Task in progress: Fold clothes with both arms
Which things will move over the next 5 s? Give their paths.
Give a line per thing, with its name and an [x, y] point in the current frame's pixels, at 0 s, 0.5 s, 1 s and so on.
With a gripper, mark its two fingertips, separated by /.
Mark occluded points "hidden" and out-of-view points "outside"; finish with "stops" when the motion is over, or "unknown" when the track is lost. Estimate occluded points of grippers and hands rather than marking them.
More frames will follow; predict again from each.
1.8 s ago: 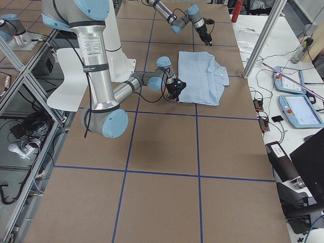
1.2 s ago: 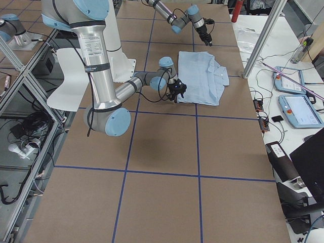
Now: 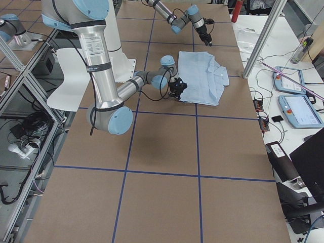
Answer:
light blue shirt: [201, 78] [187, 82] [167, 86] [156, 88] [156, 88] [156, 88] [156, 88] [159, 85] [166, 80] [173, 77] [178, 75]
robot's left gripper: [208, 46]/[211, 46] [207, 45]/[210, 45] [194, 42]/[197, 42] [175, 47]/[179, 46] [165, 57]/[169, 58] [163, 60]/[167, 61] [164, 61]/[168, 62] [167, 61]/[168, 61] [182, 56]/[182, 56] [209, 53]/[209, 53] [204, 47]/[207, 47]
robot's right gripper: [179, 98]/[179, 99] [160, 94]/[160, 94] [127, 89]/[127, 89] [119, 84]/[116, 86] [145, 74]/[135, 80] [158, 74]/[148, 81] [161, 76]/[151, 84] [162, 77]/[152, 84] [162, 77]/[153, 84] [165, 76]/[156, 84] [166, 71]/[157, 79]

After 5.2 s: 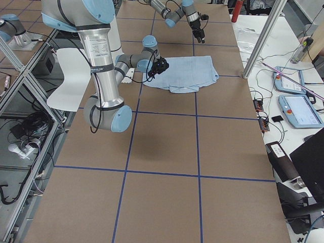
robot's left gripper: [200, 43]/[204, 43] [195, 38]/[198, 38] [194, 38]/[198, 38] [194, 38]/[198, 39] [194, 38]/[198, 39] [194, 38]/[198, 39] [194, 39]/[197, 39] [179, 45]/[183, 45] [154, 53]/[159, 53] [145, 57]/[149, 58] [144, 59]/[147, 60]
robot's right gripper: [164, 71]/[154, 78] [158, 73]/[148, 78] [156, 76]/[146, 80] [153, 77]/[143, 82] [152, 78]/[143, 83] [150, 80]/[145, 82] [147, 80]/[147, 80] [147, 79]/[146, 79] stops

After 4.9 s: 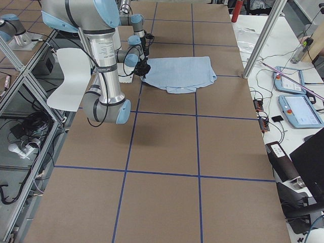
light blue shirt: [179, 74] [179, 74] [183, 74] [187, 74] [190, 74] [194, 74] stops
robot's left gripper: [144, 59]/[147, 60] [145, 60]/[146, 60] [145, 54]/[145, 54] [157, 42]/[157, 42] [176, 40]/[176, 40] [192, 42]/[192, 42] [202, 46]/[202, 46] [209, 49]/[209, 49] [211, 47]/[215, 47] [206, 42]/[212, 42] [198, 31]/[200, 33]
robot's right gripper: [145, 78]/[145, 78] [145, 78]/[145, 78] [146, 75]/[146, 75] [160, 68]/[160, 68] [180, 61]/[180, 61] [198, 61]/[198, 61] [208, 64]/[208, 64] [212, 69]/[211, 70] [224, 63]/[216, 69] [224, 65]/[215, 72] [217, 81]/[210, 90]

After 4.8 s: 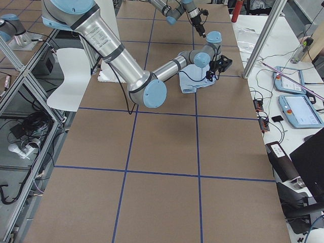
robot's left gripper: [202, 36]/[205, 38] [193, 20]/[192, 23] [193, 2]/[189, 7] outside/[186, 1] outside/[185, 1] stops
robot's right gripper: [220, 73]/[211, 81] [212, 98]/[207, 109] [202, 133]/[202, 148] [190, 151]/[192, 168] [186, 151]/[188, 169] [186, 151]/[188, 168] [186, 148]/[188, 166] [186, 146]/[188, 163] [182, 143]/[184, 160] [181, 145]/[183, 162] [181, 147]/[184, 163]

